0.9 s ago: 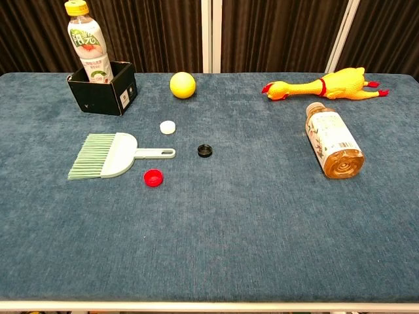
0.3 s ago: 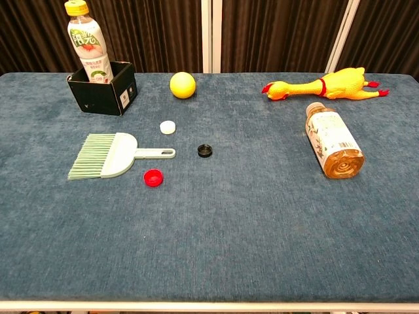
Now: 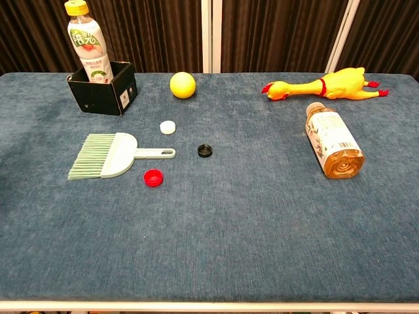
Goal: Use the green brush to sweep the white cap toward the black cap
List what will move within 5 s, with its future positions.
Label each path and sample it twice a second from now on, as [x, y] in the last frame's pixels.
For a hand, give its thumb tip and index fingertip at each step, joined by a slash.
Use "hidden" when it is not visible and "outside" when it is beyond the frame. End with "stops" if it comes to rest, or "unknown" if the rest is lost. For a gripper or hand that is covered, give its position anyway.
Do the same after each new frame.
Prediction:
light green hand brush: [117, 156] [117, 156] [117, 156] [117, 156] [117, 156] [117, 156] [117, 155] [122, 135] [132, 101] [156, 100] [183, 122]
white bottle cap: [168, 128] [168, 128] [168, 128] [168, 128] [168, 128] [168, 128] [168, 128] [168, 128] [168, 128] [168, 128] [181, 135]
white robot hand with black fingers: outside [81, 109]/[100, 74] [134, 151]/[151, 124] [141, 157]/[157, 134] [145, 161]/[159, 143] [144, 162]/[156, 147] [142, 161]/[155, 145] [144, 128]/[153, 113] [152, 86]/[158, 70] [175, 88]/[181, 72] [205, 113]/[212, 98]

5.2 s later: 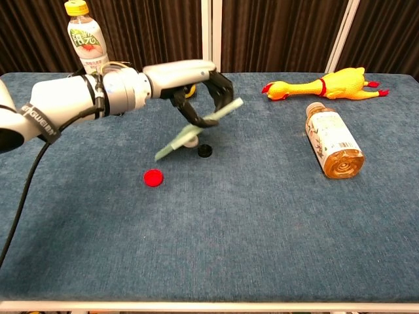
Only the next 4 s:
light green hand brush: [192, 131] [187, 122] [130, 120] [114, 146] [146, 164] [183, 157] [199, 140] [190, 117] [98, 138]
white bottle cap: [190, 141] [206, 153] [209, 156] [209, 156] [209, 156] [209, 156] hidden [209, 155] [209, 155]
black bottle cap: [205, 151] [220, 159] [223, 161] stops
red bottle cap: [153, 178] [153, 178] [153, 178] [153, 178] [153, 178] hidden hidden [200, 166] [200, 166]
white robot hand with black fingers: [216, 123]/[225, 108] [210, 110]/[217, 94] [151, 103]/[152, 83] [134, 126]/[133, 108] [172, 147]/[173, 128] [213, 142]/[213, 122] [230, 127]/[231, 106] [219, 104]/[223, 82] [131, 135]/[141, 118]

